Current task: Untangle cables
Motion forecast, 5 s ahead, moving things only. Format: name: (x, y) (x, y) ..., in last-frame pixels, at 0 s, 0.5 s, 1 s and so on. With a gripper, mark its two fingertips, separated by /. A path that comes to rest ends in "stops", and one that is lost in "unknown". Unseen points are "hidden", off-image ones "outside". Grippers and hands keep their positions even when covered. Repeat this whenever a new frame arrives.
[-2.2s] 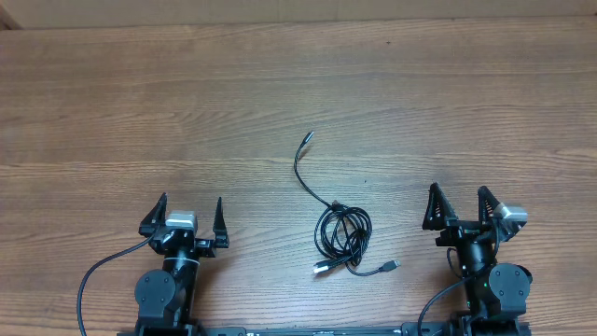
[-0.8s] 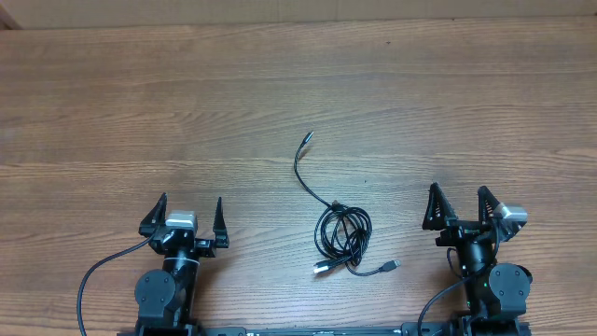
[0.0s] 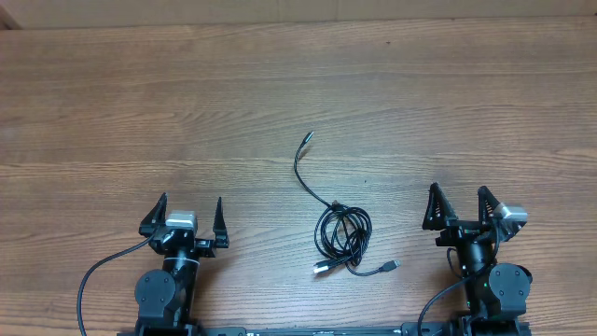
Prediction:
robot's left gripper: (168, 196)/(219, 199) (168, 196)/(219, 199) (168, 196)/(219, 199) (168, 196)/(219, 199) (168, 196)/(219, 199) (168, 196)/(218, 199) (159, 200)/(213, 204) (155, 202)/(210, 206) (154, 190)/(209, 194) (156, 174)/(212, 180) (186, 178)/(235, 186)

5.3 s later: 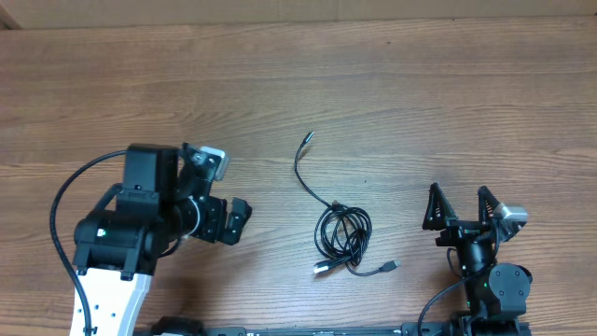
black cable bundle: (341, 231) (341, 231) (341, 231) (341, 231) (341, 231) (341, 231) (341, 231) (343, 231) (349, 227) (354, 223) (357, 211)
robot's left gripper: (202, 198)/(249, 211) (251, 196)/(290, 221) (286, 194)/(319, 225) (289, 196)/(322, 227) (289, 197)/(322, 228) (312, 205)/(342, 240) (314, 223)/(342, 254) (330, 220)/(349, 242) (342, 230)/(343, 230) (358, 218)/(358, 218) (366, 208)/(366, 208)

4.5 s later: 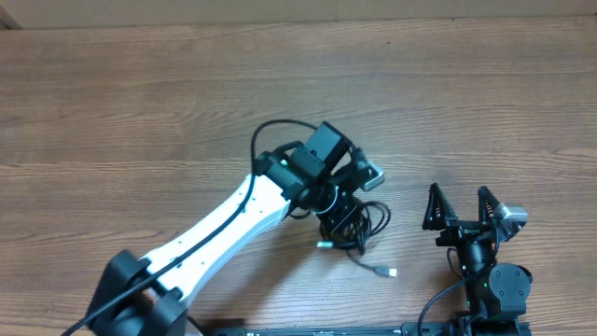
black cable bundle: (354, 223) (357, 211) (360, 199) (365, 186) (380, 172) (389, 181) (395, 178) (401, 175) (404, 177) (410, 186) (411, 189)
robot's left gripper: (358, 218)/(358, 218) (366, 208)/(366, 208) (358, 197)/(358, 198) (350, 173)/(350, 173) (381, 143)/(381, 143) (383, 158)/(384, 159) (384, 157)/(384, 157) (393, 141)/(394, 141) (408, 146)/(408, 146) (412, 153)/(412, 153) (420, 159)/(421, 159)
robot's right gripper: (437, 185)/(480, 187) (437, 185)/(480, 187) (437, 185)/(480, 187) (418, 196)/(460, 185) (431, 248)/(476, 222) (420, 265)/(455, 230) (411, 242)/(440, 217) (407, 247)/(434, 218) (416, 234)/(436, 215) (418, 231)/(440, 212) (426, 217)/(427, 217)

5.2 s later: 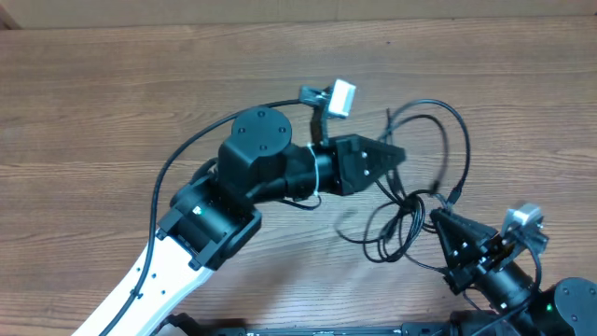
black cable bundle: (410, 189) (414, 187) (415, 187) (410, 203) (424, 207) (424, 215) (411, 236) (407, 247) (408, 250) (404, 252) (397, 240)
robot's left gripper: (401, 154)/(401, 154) (386, 147)/(386, 147) (375, 145)/(375, 145) (344, 163)/(353, 168) (313, 153)/(351, 159) (315, 157)/(346, 184) (331, 165)/(344, 219) (362, 190)/(352, 254) (398, 215)/(380, 268) (402, 227)/(391, 251) (393, 231)/(393, 231)
robot's right gripper: (436, 210)/(436, 210) (470, 215)/(470, 215) (475, 223)/(475, 223) (478, 213)/(478, 213) (477, 212)/(477, 212) (444, 201)/(444, 201) (426, 218)/(426, 218) (424, 235)/(424, 234) stops

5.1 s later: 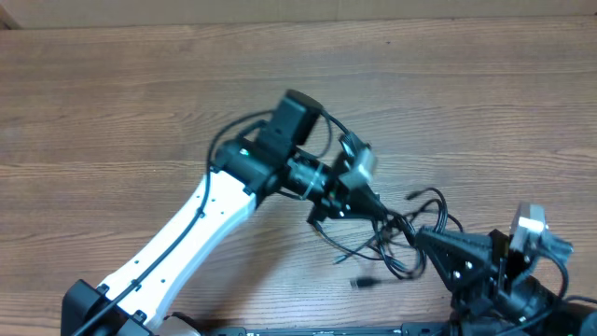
black cable bundle: (396, 237) (376, 207) (353, 205) (363, 219) (375, 233) (384, 238) (381, 228) (393, 239) (396, 248) (395, 254) (397, 256)
robot's left gripper: (385, 215)/(385, 216) (345, 178)/(345, 178) (341, 173)/(341, 173) (348, 189)/(348, 189) (358, 199)/(358, 200) (372, 212)/(372, 212) (367, 140)/(367, 140) (325, 136)/(361, 161) (345, 172)/(364, 225) (354, 195)/(350, 262) (380, 217)/(367, 279)
robot's right gripper: (420, 229)/(420, 229) (440, 209)/(441, 210) (437, 210)/(448, 214) (431, 208)/(453, 218) (430, 212)/(447, 220) (434, 219)/(436, 219) (435, 224)/(435, 224) (440, 210)/(440, 210) (434, 207)/(434, 207) (425, 222)/(425, 222) (423, 225)/(423, 225)

